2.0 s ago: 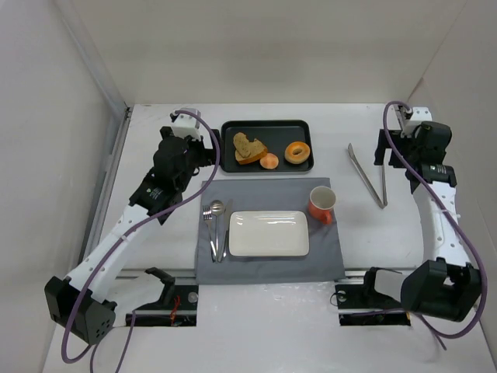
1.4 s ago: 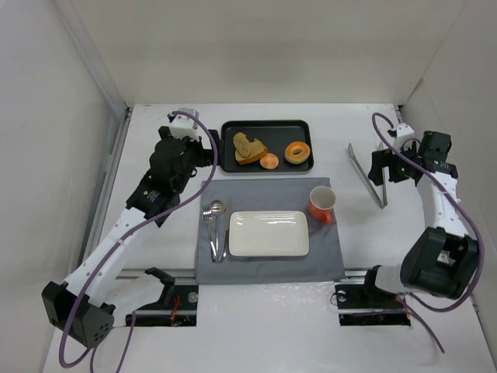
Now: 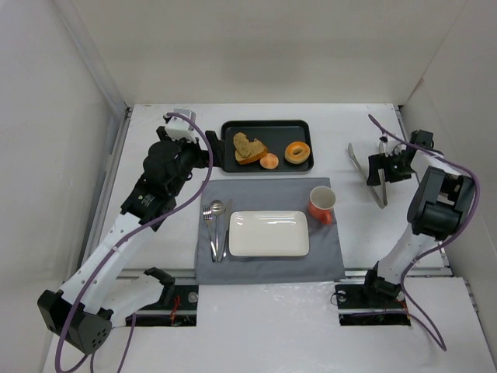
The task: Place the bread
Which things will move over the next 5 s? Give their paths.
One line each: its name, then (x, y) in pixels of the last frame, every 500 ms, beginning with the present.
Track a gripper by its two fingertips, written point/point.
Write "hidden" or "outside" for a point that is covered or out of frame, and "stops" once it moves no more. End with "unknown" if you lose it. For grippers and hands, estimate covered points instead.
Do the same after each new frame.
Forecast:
metal tongs: (371, 175) (373, 173) (373, 173) (372, 171) (369, 161) (366, 144) (337, 143) (307, 155) (304, 157) (299, 157) (298, 156)
robot's right gripper: (369, 183)/(389, 179) (370, 184)/(390, 178) (367, 186)/(386, 178) (367, 184)/(386, 176) (371, 182)/(381, 177) (374, 151)/(384, 146) (326, 152)/(333, 146) (309, 164)/(314, 160) (307, 164)/(313, 160) (303, 164)/(309, 160) (302, 163)/(309, 158)

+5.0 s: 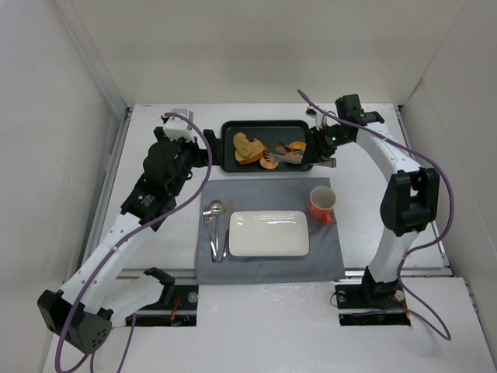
metal tongs: (298, 155) (297, 157) (295, 159) (293, 160) (291, 160) (290, 161) (290, 157) (290, 162) (292, 160) (295, 158) (298, 160)
small bread slice: (243, 145) (243, 145) (243, 145) (243, 145) (243, 145) (243, 145) (243, 145) (243, 145) (243, 145) (245, 144) (254, 144)
robot's right gripper: (302, 163)/(309, 158) (300, 166)/(308, 161) (299, 166)/(307, 160) (297, 167)/(305, 161) (293, 167)/(302, 161) (293, 168)/(302, 162) (293, 163)/(303, 157) (293, 167)/(300, 163) (295, 166)/(300, 163) (298, 161)/(304, 157) (303, 154)/(309, 149)

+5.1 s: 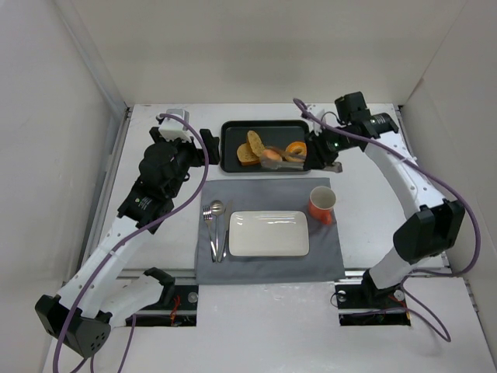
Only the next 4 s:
metal tongs: (299, 160) (299, 196) (297, 221) (297, 220) (306, 205) (355, 151) (374, 157) (374, 170) (372, 176)
small round bun: (271, 159) (269, 199) (268, 227) stops
robot's left gripper: (185, 135)/(217, 137) (185, 135)/(217, 137) (185, 135)/(217, 137) (185, 135)/(217, 137) (185, 135)/(217, 137) (185, 135)/(217, 137) (189, 137)/(220, 139) (197, 147)/(226, 150) (195, 144)/(225, 147)
robot's right gripper: (304, 168)/(309, 162) (302, 220)/(303, 212) (305, 225)/(306, 217) (304, 227)/(307, 214) (303, 218)/(306, 204) (344, 155)/(357, 148) (373, 169)/(387, 168) (370, 180)/(384, 179) (366, 186)/(388, 184)

